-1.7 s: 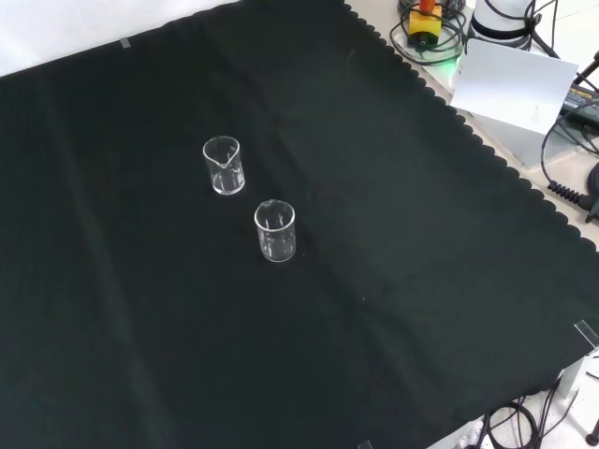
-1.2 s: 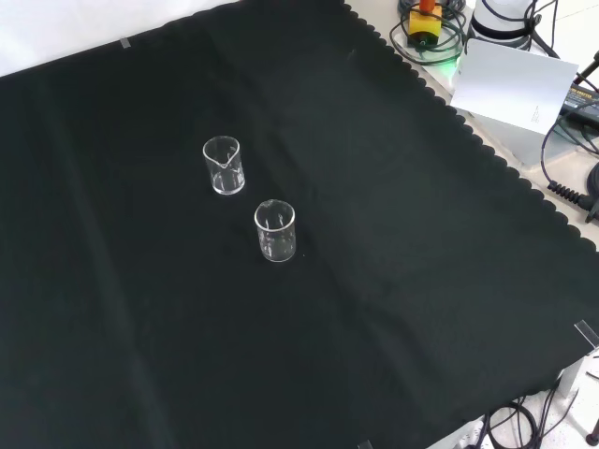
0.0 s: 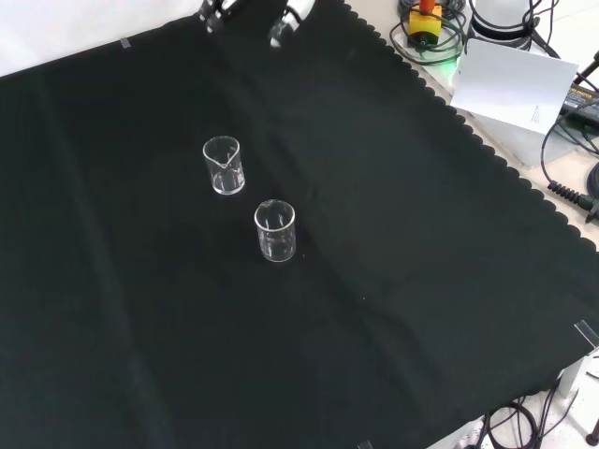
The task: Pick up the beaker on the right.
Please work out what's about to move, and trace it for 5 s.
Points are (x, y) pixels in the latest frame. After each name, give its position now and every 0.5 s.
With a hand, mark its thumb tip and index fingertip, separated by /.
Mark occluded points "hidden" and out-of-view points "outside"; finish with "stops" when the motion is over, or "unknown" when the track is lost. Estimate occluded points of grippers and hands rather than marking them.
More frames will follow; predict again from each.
five-fingered robot hand: (274, 44)/(211, 29) (252, 68)/(183, 49) (240, 95)/(168, 82) (238, 116)/(166, 106) (245, 131)/(178, 128) (246, 136)/(181, 137) (245, 139)/(182, 143) (250, 144)/(187, 149) (255, 149)/(192, 155) (255, 155)/(192, 157) (249, 161)/(188, 159)

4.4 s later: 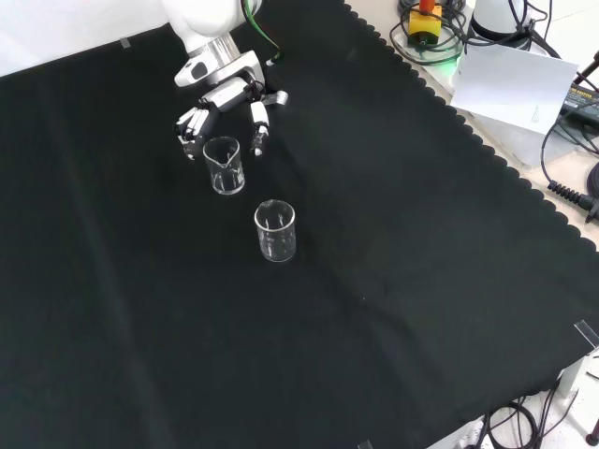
clear glass beaker: (224, 166) (224, 166) (223, 166) (223, 166) (223, 166) (221, 166) (221, 164) (223, 162) (226, 160) (227, 150) (229, 127)
five-fingered robot hand: (256, 153)/(193, 157) (249, 160)/(187, 158) (247, 163)/(189, 164) (247, 165)/(193, 168) (247, 165)/(196, 170) (245, 162)/(197, 169) (245, 161)/(197, 169) (248, 163)/(199, 168) (251, 164)/(200, 167) (253, 156)/(201, 158) (256, 132)/(203, 137)

